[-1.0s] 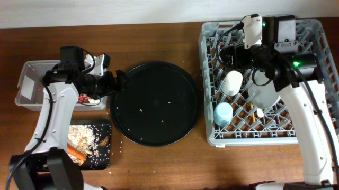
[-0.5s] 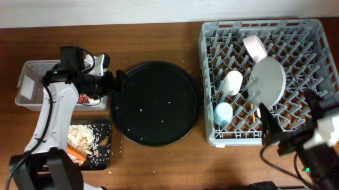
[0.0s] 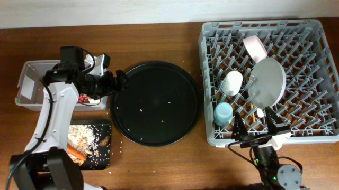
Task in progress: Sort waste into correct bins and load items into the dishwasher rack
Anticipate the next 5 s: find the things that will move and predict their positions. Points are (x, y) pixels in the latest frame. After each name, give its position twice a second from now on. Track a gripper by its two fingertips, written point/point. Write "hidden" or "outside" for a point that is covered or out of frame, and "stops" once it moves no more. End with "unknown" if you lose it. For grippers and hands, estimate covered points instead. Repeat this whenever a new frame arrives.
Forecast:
robot's left gripper: (114, 90)/(133, 82) (114, 90)/(133, 82) (114, 90)/(133, 82) (106, 81)/(132, 86) (97, 147)/(127, 155) (92, 113)/(122, 118) (88, 119)/(117, 121) (83, 121)/(112, 120) stops
robot's right gripper: (237, 112)/(266, 107) (234, 117)/(262, 113) stops

